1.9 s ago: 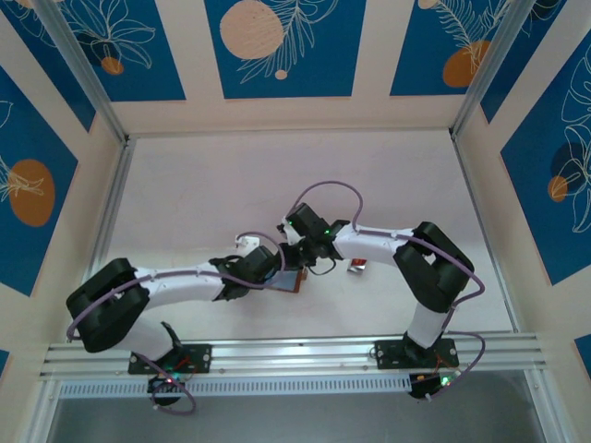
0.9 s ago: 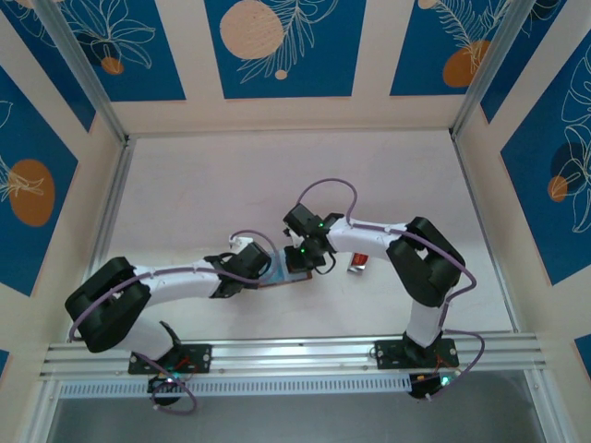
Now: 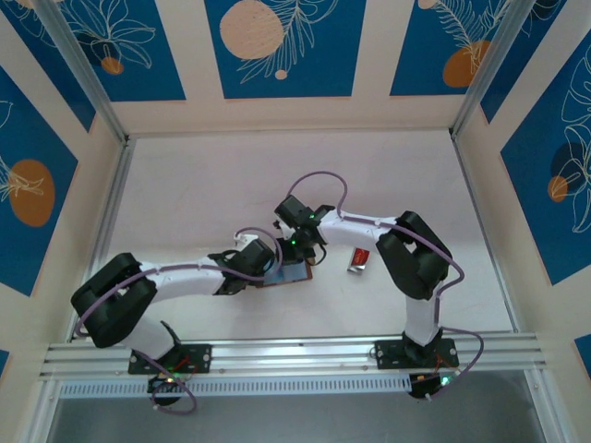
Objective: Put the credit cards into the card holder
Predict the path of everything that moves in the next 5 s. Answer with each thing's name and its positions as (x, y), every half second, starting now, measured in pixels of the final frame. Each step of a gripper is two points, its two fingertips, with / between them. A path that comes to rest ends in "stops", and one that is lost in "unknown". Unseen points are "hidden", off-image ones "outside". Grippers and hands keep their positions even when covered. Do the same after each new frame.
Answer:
robot's left gripper: (249, 268)/(251, 268) (250, 268)/(251, 268) (250, 268)/(251, 268) (250, 267)/(251, 268) (250, 267)/(251, 267) (250, 267)/(251, 267) (248, 267)/(252, 268) (247, 263)/(261, 266) (263, 271)/(271, 274) (271, 270)/(271, 270) (278, 266)/(278, 266)
robot's right gripper: (282, 262)/(282, 262) (282, 265)/(282, 265) (278, 267)/(278, 267) (284, 253)/(289, 252) (293, 255)/(299, 253) (279, 261)/(285, 260) (267, 264)/(273, 264) (269, 261)/(275, 262) (269, 261)/(275, 262) (274, 258)/(279, 258) (296, 237)/(302, 237)

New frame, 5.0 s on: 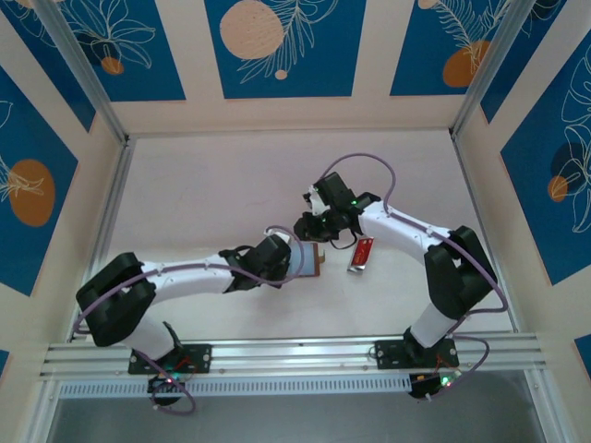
robot's left gripper: (278, 266)/(278, 266) (292, 262)/(292, 262) (297, 262)/(297, 262) (276, 264)/(282, 265) (290, 258)/(295, 258) (285, 258)/(292, 260) (281, 253)/(290, 256) (271, 251)/(279, 253) (273, 241)/(281, 242) (285, 253)/(292, 255) (283, 257)/(288, 258)
robot's right gripper: (296, 237)/(302, 237) (312, 257)/(317, 258) (312, 256)/(316, 257) (311, 256)/(315, 257) (310, 256)/(315, 257) (310, 257)/(314, 257) (310, 257)/(314, 257) (310, 257)/(314, 258) (312, 258)/(317, 259) (314, 262)/(318, 262) (316, 256)/(321, 256)

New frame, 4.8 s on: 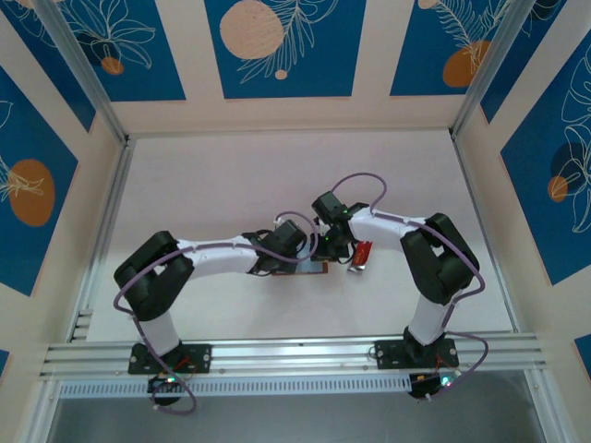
red credit card: (362, 251) (362, 251) (362, 251) (362, 251) (362, 251) (360, 251) (361, 251) (326, 243) (304, 240) (295, 242) (296, 244)
robot's left gripper: (283, 257)/(289, 258) (282, 258)/(288, 259) (285, 256)/(291, 257) (286, 256)/(291, 257) (286, 256)/(291, 257) (286, 256)/(291, 257) (285, 258)/(290, 259) (275, 253)/(281, 254) (272, 256)/(277, 257) stops
robot's right gripper: (316, 259)/(320, 259) (318, 252)/(322, 252) (370, 243)/(379, 247) (367, 250)/(374, 254) (364, 249)/(369, 251) (360, 247)/(365, 249) (361, 248)/(362, 248) (329, 239)/(329, 239) (303, 237)/(303, 237) (298, 241)/(298, 241) (299, 242)/(299, 242)

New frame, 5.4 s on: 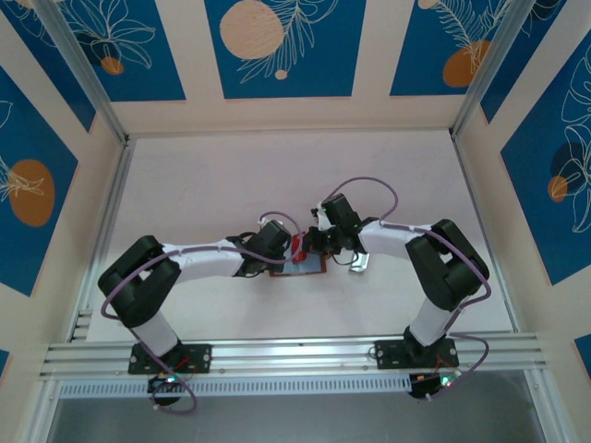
red credit card: (299, 247) (299, 251) (298, 255) (296, 257) (294, 259) (291, 259) (292, 258) (289, 258) stops
robot's right gripper: (303, 247)/(303, 247) (304, 251)/(304, 251) (302, 255)/(302, 255) (302, 260)/(302, 261) (300, 261)/(300, 261) (297, 260)/(297, 260) (301, 260)/(301, 260) (295, 258)/(295, 258) (288, 258)/(295, 260) (302, 264)/(302, 264) (301, 260)/(301, 260)

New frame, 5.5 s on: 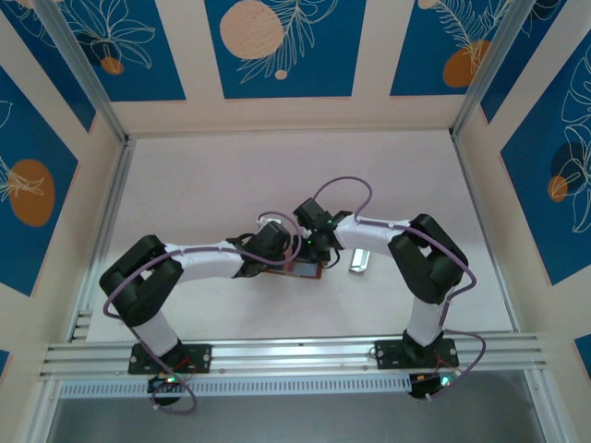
brown card holder with clear sleeves: (295, 258) (290, 254) (287, 253) (282, 253) (282, 253) (280, 251) (282, 252) stops
red credit card: (286, 257) (282, 253) (279, 252) (276, 255) (276, 255) (271, 256) (271, 256) (274, 257) (275, 257) (281, 255) hidden
robot's left gripper: (272, 253)/(276, 253) (268, 251)/(272, 251) (264, 252)/(268, 252) (251, 261)/(256, 261) (253, 264)/(257, 265) (253, 265)/(257, 265) (253, 265)/(257, 265) (254, 265)/(257, 265) (254, 265)/(257, 265) (257, 265)/(260, 265) (259, 265)/(263, 265)
robot's right gripper: (298, 259)/(298, 259) (291, 255)/(291, 255) (289, 254)/(289, 254) (287, 253)/(287, 253) (286, 253)/(286, 253) (281, 252)/(281, 252) (281, 252)/(281, 253) (295, 228)/(305, 228) (315, 244)/(320, 243) (319, 234)/(320, 234) (292, 241)/(292, 241)

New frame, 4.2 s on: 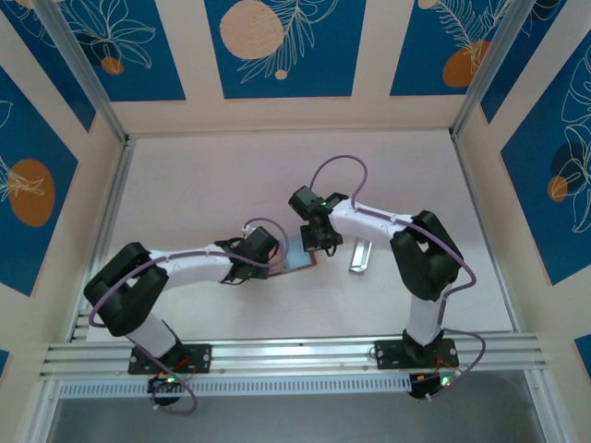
brown card holder with clear sleeves: (286, 254) (291, 251) (283, 253) (275, 256) (269, 258) (269, 258) (269, 256) stops
robot's left gripper: (255, 265)/(258, 265) (257, 264)/(261, 265) (252, 267)/(256, 267) (226, 271)/(230, 271) (230, 271)/(234, 270) (241, 257)/(246, 258) (255, 250)/(259, 250) (257, 260)/(258, 260) stops
robot's right gripper: (319, 244)/(319, 244) (313, 233)/(314, 233) (275, 246)/(275, 246) (246, 252)/(247, 252) (238, 253)/(249, 251) (281, 246)/(285, 246) (270, 258)/(270, 258) (271, 256)/(271, 256) (271, 257)/(271, 257) (272, 245)/(279, 245) (273, 250)/(282, 251)

